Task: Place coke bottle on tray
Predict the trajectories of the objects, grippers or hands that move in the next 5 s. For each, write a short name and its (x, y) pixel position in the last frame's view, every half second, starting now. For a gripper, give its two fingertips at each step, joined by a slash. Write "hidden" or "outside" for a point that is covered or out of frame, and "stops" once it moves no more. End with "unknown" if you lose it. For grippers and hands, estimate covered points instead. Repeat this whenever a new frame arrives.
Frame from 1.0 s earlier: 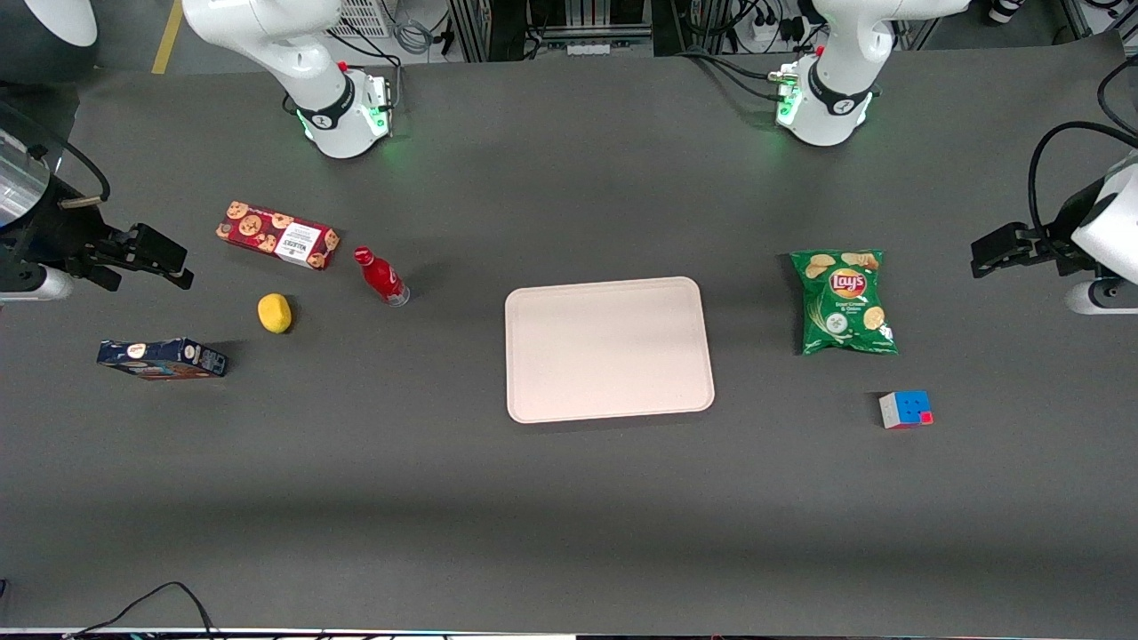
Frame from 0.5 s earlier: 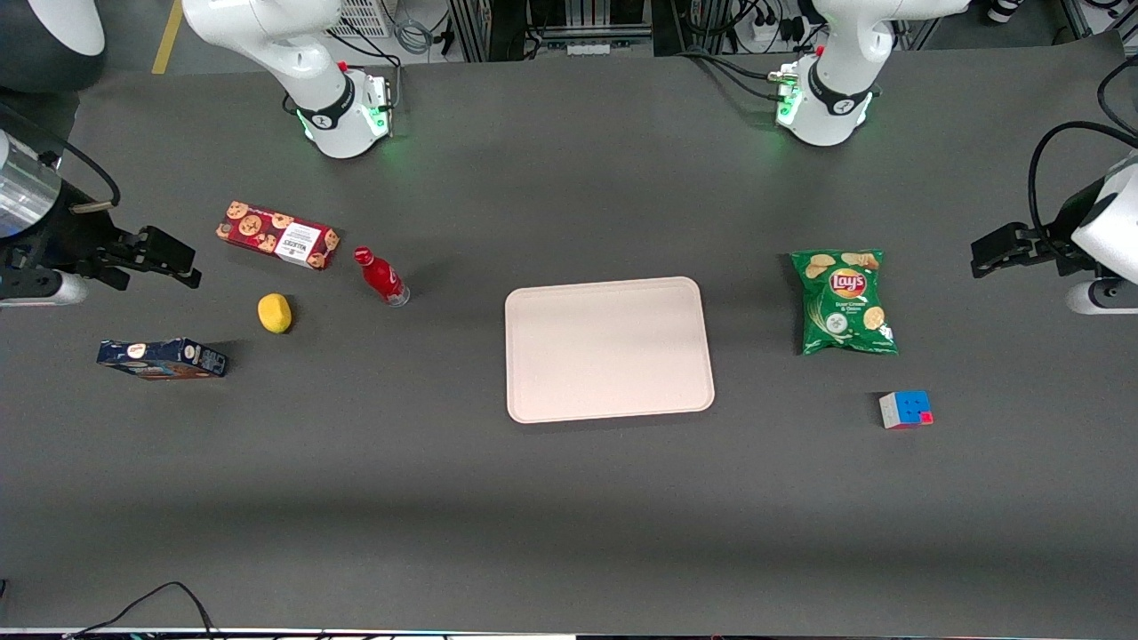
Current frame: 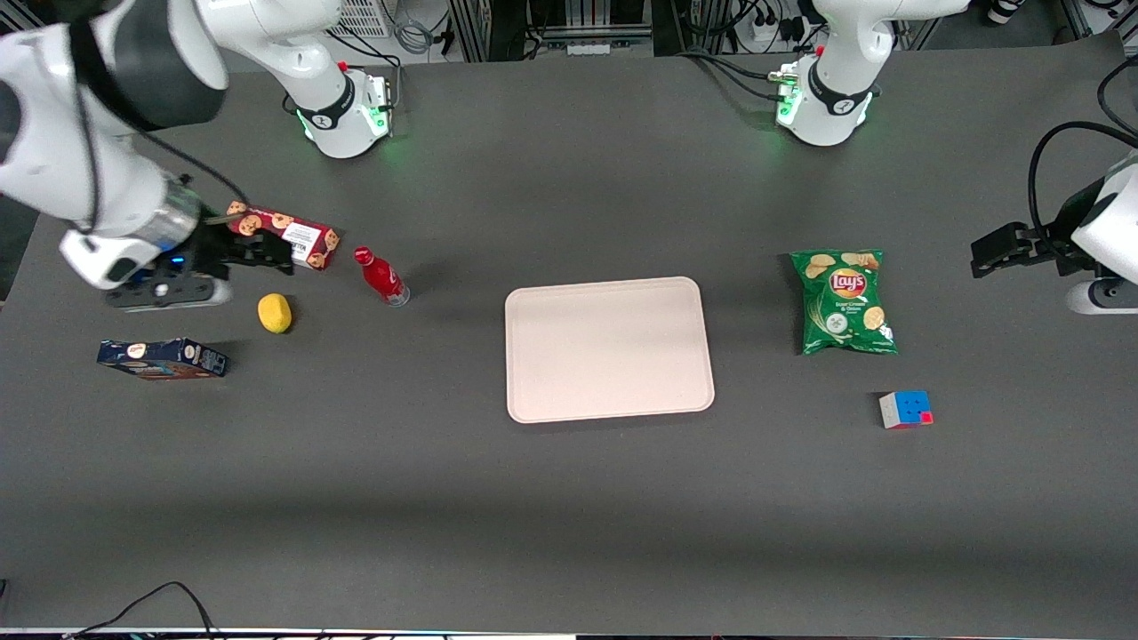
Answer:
red coke bottle: (382, 277) (382, 277) (382, 277) (382, 277) (382, 277) (377, 273) (345, 245) (391, 251) (500, 318) (529, 351) (531, 351)
gripper: (230, 275)/(290, 269) (316, 256)/(369, 251) (332, 262)/(382, 256) (344, 262)/(390, 255) (362, 264)/(379, 261) (356, 260)/(373, 258) (314, 220)/(335, 218) (354, 220)/(378, 218) (481, 297)/(502, 298) (519, 338)/(537, 340) (521, 340)/(539, 341)

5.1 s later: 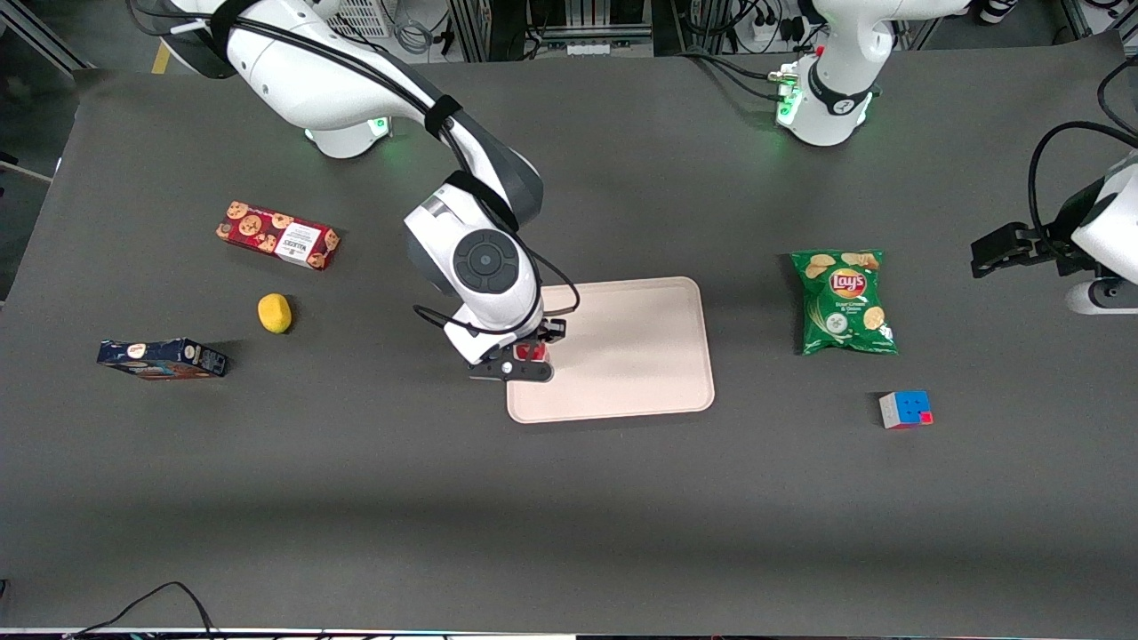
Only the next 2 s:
gripper: (521, 340)/(539, 341) (501, 344)/(546, 348) (334, 330)/(397, 335) (191, 284)/(248, 286) (167, 272)/(225, 269)

